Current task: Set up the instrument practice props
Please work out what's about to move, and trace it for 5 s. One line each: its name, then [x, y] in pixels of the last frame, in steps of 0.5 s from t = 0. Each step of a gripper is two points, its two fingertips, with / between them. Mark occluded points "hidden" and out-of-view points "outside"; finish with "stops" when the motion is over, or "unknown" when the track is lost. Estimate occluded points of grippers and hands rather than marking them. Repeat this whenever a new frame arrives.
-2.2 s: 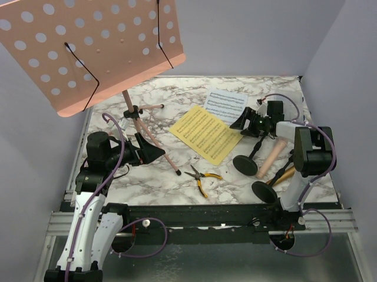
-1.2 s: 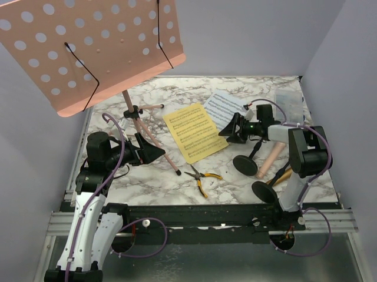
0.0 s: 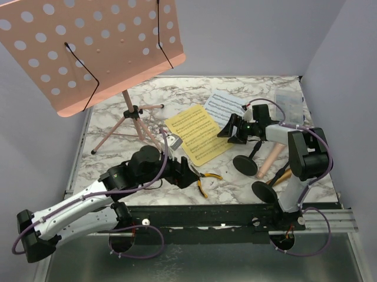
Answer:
yellow sheet music: [200, 135] [203, 137] [204, 137] [204, 136] [206, 135] [209, 135] [214, 129] [218, 123] [222, 116] [224, 103] [225, 91]
robot's left gripper: [186, 168]/[198, 176] [187, 141]/[205, 139] [190, 144]/[206, 140] [190, 143]/[206, 138] [191, 143]/[206, 137] [191, 142]/[207, 138] [192, 142]/[208, 138] [191, 143]/[208, 141] [194, 123]/[211, 128] [200, 121]/[215, 131] [182, 103]/[199, 107]
robot's right gripper: [219, 135]/[228, 141] [221, 133]/[232, 139] [222, 129]/[234, 135] [219, 132]/[229, 138] [215, 128]/[222, 136] [213, 125]/[219, 129] [213, 124]/[216, 127] [216, 129]/[216, 129] [236, 115]/[236, 115] [256, 103]/[256, 103] [236, 84]/[236, 84]

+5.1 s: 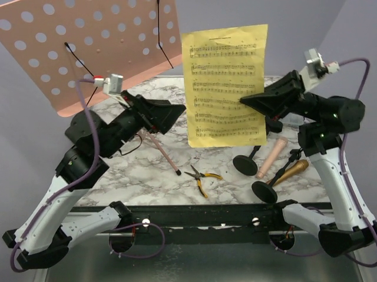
yellow sheet music: [225, 88] [216, 92] [201, 91] [175, 79] [130, 55] [114, 44] [113, 40] [115, 35] [126, 32] [137, 30] [143, 28]
robot's left gripper: [170, 101]/[185, 105] [194, 115]/[197, 118] [178, 101]/[179, 102] [165, 86]/[165, 86] [97, 57]/[97, 57] [112, 50]/[112, 50] [101, 41]/[101, 41] [100, 35]/[100, 35] [112, 27]/[112, 27] [122, 23]/[122, 23] [125, 23]/[125, 23]
robot's right gripper: [241, 97]/[241, 97] [240, 112]/[240, 112] [227, 94]/[227, 94] [211, 85]/[211, 84] [201, 46]/[203, 43] [171, 37]/[175, 35] [163, 32]/[166, 30] [155, 34]/[157, 32] [154, 33]/[154, 33] stops

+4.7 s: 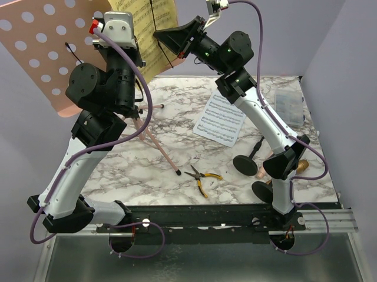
yellow sheet music: [141, 29] [145, 28] [150, 27] [152, 27] [154, 27] [144, 30] stops
white sheet music: [222, 118] [222, 118] [222, 118] [222, 118] [222, 118] [222, 118] [222, 118] [222, 118] [218, 119] [203, 122] [203, 122]
robot's left gripper: [125, 24]/[125, 24] [127, 24]/[127, 24] [127, 23]/[127, 23] [126, 22]/[126, 22] [129, 26]/[137, 27] [88, 41]/[125, 41] [123, 99]/[146, 110] [180, 148]/[194, 158] [191, 154]/[211, 161] [196, 135]/[214, 134] [190, 138]/[208, 134]
robot's right gripper: [154, 33]/[154, 33] [154, 33]/[154, 33] [153, 34]/[153, 34] [153, 34]/[153, 34] [152, 39]/[155, 36] [179, 59]/[189, 52] [242, 109]/[257, 112] [240, 116]/[250, 125] [228, 107]/[240, 112] [221, 117]/[232, 124] [220, 115]/[228, 124]

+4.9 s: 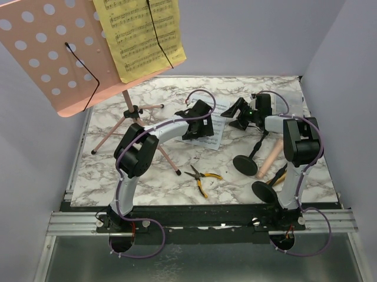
white sheet music: [203, 122] [203, 122] [203, 120] [205, 119] [208, 122] [216, 119] [234, 102] [252, 86] [211, 74] [170, 63] [156, 39]
robot's left gripper: [190, 138]/[208, 135] [191, 138]/[209, 134] [191, 138]/[209, 134] [194, 139]/[213, 140] [193, 133]/[208, 133] [194, 139]/[206, 138] [196, 140]/[210, 138] [200, 119]/[218, 123] [161, 107]/[179, 116] [94, 94]/[108, 81] [81, 90]/[93, 74]
robot's right gripper: [221, 116]/[229, 124] [214, 118]/[220, 127] [215, 127]/[216, 130] [219, 124]/[219, 124] [221, 131]/[221, 131] [220, 131]/[221, 133] [220, 127]/[220, 127] [247, 98]/[247, 98] [221, 95]/[221, 95] [199, 77]/[199, 77] [189, 52]/[189, 52]

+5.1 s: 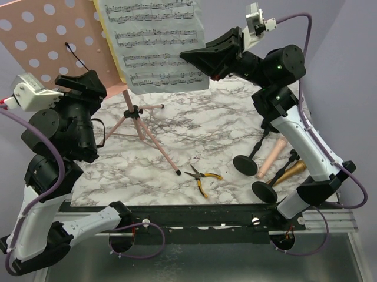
white sheet music: [154, 33] [142, 30] [139, 27] [135, 23] [129, 22] [109, 27] [90, 33] [73, 37] [68, 38] [63, 42] [61, 43]
robot's left gripper: [81, 84]/[93, 71] [88, 78]/[101, 68] [86, 80]/[100, 68] [90, 79]/[100, 71] [90, 75]/[91, 74] [86, 74]/[87, 73] [87, 75]/[88, 74] [87, 75]/[88, 75] stops
robot's right gripper: [182, 52]/[182, 52] [173, 48]/[173, 48] [170, 44]/[170, 44] [168, 39]/[168, 39] [160, 35]/[160, 35] [145, 40]/[145, 40] [124, 50]/[124, 50] [109, 62]/[109, 62] [105, 64]/[105, 64] [100, 69]/[100, 69] [98, 73]/[98, 73]

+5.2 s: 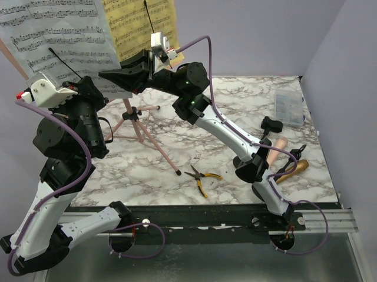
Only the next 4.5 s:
robot's left gripper: [85, 78]/[86, 77] [75, 81]/[81, 76] [74, 88]/[91, 75] [64, 111]/[77, 100] [73, 117]/[85, 108] [69, 121]/[81, 113] [69, 123]/[80, 114] [75, 123]/[85, 114] [78, 123]/[88, 114] [79, 123]/[89, 114]
robot's right gripper: [98, 74]/[98, 71] [99, 74]/[103, 56] [120, 70]/[130, 47] [119, 99]/[129, 85] [110, 93]/[117, 84] [109, 86]/[109, 85] [107, 76]/[107, 76] [112, 74]/[112, 74] [114, 70]/[114, 68] [111, 70]/[113, 64]

